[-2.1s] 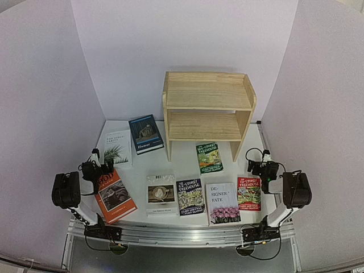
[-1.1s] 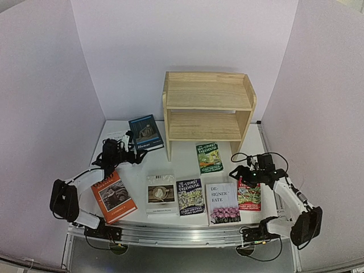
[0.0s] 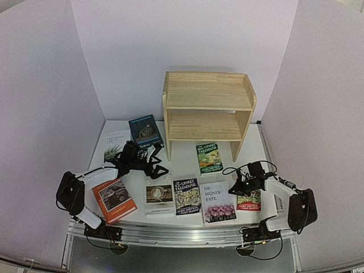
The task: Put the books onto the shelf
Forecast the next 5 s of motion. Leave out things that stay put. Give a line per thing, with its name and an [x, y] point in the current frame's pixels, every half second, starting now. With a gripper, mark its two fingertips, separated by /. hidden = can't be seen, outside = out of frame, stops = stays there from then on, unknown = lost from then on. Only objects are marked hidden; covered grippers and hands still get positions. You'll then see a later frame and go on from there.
pink Designer Fate book: [218, 202] [220, 195] [222, 185] [222, 179] [220, 175] [214, 175] [209, 162] [207, 155] [208, 153] [203, 163] [186, 150]
left gripper: [169, 171]/[162, 161] [185, 173]/[182, 164] [198, 169]/[199, 158] [202, 166]/[205, 156] [205, 167]/[206, 164] [202, 168]/[203, 165] [197, 157]/[198, 155] [195, 151]/[196, 149] [194, 148]/[198, 146] [179, 139]/[177, 134] [152, 123]/[140, 122]
right gripper: [228, 192]/[230, 191] [229, 183]/[230, 182] [232, 175]/[233, 173] [231, 170]/[233, 168] [229, 165]/[231, 163] [234, 154]/[237, 152] [220, 162]/[229, 158] [196, 170]/[203, 162] [198, 163]/[202, 157] [195, 167]/[199, 162] [185, 148]/[192, 144]

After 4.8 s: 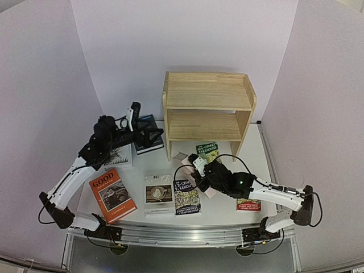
pink Designer Fate book: [197, 175] [175, 113] [221, 71] [241, 73] [248, 73] stops
white Afternoon Tea book: [159, 195] [159, 195] [159, 195] [159, 195] [159, 195] [159, 195] [160, 196] [162, 199] [164, 202] [166, 204] [166, 205]
left gripper: [163, 131]/[151, 123] [137, 113]/[124, 121] [138, 121]/[125, 129] [139, 125]/[126, 132] [139, 126]/[126, 134] [142, 134]/[129, 139] [152, 163]/[139, 160] [154, 171]/[145, 169] [155, 180]/[152, 178] [155, 187]/[157, 185] [154, 187]/[155, 186]
right gripper: [190, 173]/[195, 169] [180, 111]/[191, 108] [221, 70]/[232, 69] [240, 73]/[250, 72] [246, 77]/[258, 77] [244, 81]/[262, 83] [243, 95]/[259, 97] [224, 125]/[237, 125] [205, 155]/[215, 153] [183, 182]/[191, 177] [150, 199]/[158, 193]

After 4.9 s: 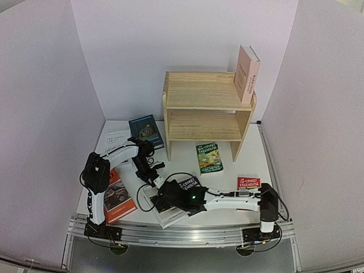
white Afternoon Tea book: [166, 205] [166, 204] [167, 203] [170, 201] [172, 187] [169, 127] [199, 83] [222, 73] [231, 75] [235, 75] [235, 75]
left gripper: [154, 187]/[155, 185] [153, 188]/[155, 186] [153, 188]/[155, 187] [144, 168]/[145, 166] [134, 150]/[135, 147] [128, 146]/[129, 144] [125, 145]/[126, 143] [126, 146]/[127, 144] [127, 147]/[128, 145] stops
right gripper: [150, 198]/[158, 193] [151, 201]/[158, 194] [153, 205]/[158, 197] [155, 197]/[160, 191] [158, 179]/[165, 174] [165, 126]/[180, 119] [196, 82]/[212, 78] [217, 71]/[231, 70] [225, 73]/[239, 74] [229, 77]/[243, 78] [228, 81]/[243, 82]

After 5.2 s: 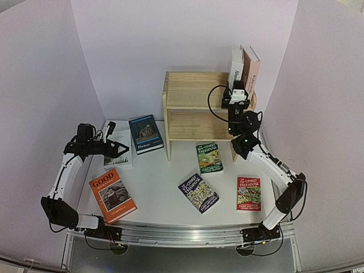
orange Good Morning book: [113, 196] [113, 196] [113, 196] [113, 196] [113, 196] [113, 196] [113, 196] [113, 196] [117, 195] [128, 189] [139, 182]
left gripper: [128, 150]/[129, 148] [128, 150]/[129, 148] [128, 150]/[129, 148] [128, 150]/[130, 148] [129, 150]/[130, 149] [128, 154]/[129, 152] [122, 169]/[123, 167] [105, 181]/[106, 179] [108, 185]/[109, 183] [114, 179]/[115, 178] [120, 174]/[121, 172]
right gripper: [227, 82]/[242, 83] [229, 79]/[243, 80] [231, 79]/[245, 80] [233, 79]/[248, 80] [231, 82]/[249, 82] [228, 86]/[248, 85] [220, 95]/[239, 93] [205, 125]/[221, 121] [192, 144]/[205, 138] [168, 170]/[177, 162] [144, 195]/[149, 187]

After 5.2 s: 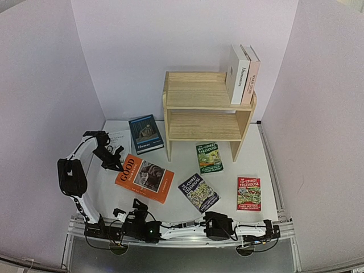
orange Good Morning book: [144, 179] [146, 177] [147, 177] [146, 178] [146, 162] [168, 106] [207, 70] [216, 68] [227, 67] stops
left gripper: [122, 172]/[123, 170] [124, 171]/[125, 169] [125, 170]/[126, 168] [122, 153]/[123, 151] [114, 134]/[113, 132] [115, 132]/[111, 129] [123, 141]/[118, 139] stops
right gripper: [133, 207]/[135, 198] [137, 195]/[139, 187] [140, 187]/[141, 179] [139, 185]/[142, 179] [141, 165]/[149, 160] [166, 107]/[182, 104] [204, 70]/[219, 71] [213, 69]/[225, 69] [222, 67]/[234, 68] [218, 70]/[231, 71] [220, 73]/[233, 74]

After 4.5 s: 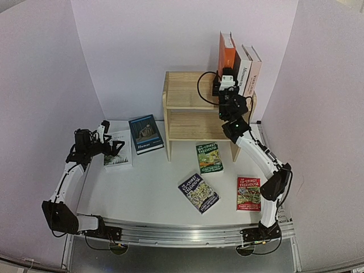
right gripper: [218, 71]/[231, 72] [221, 73]/[233, 74] [223, 75]/[235, 76] [222, 74]/[234, 75] [220, 76]/[236, 77] [222, 76]/[237, 77] [223, 77]/[239, 78] [225, 77]/[241, 78] [219, 84]/[238, 85] [219, 93]/[238, 91] [216, 95]/[235, 93]

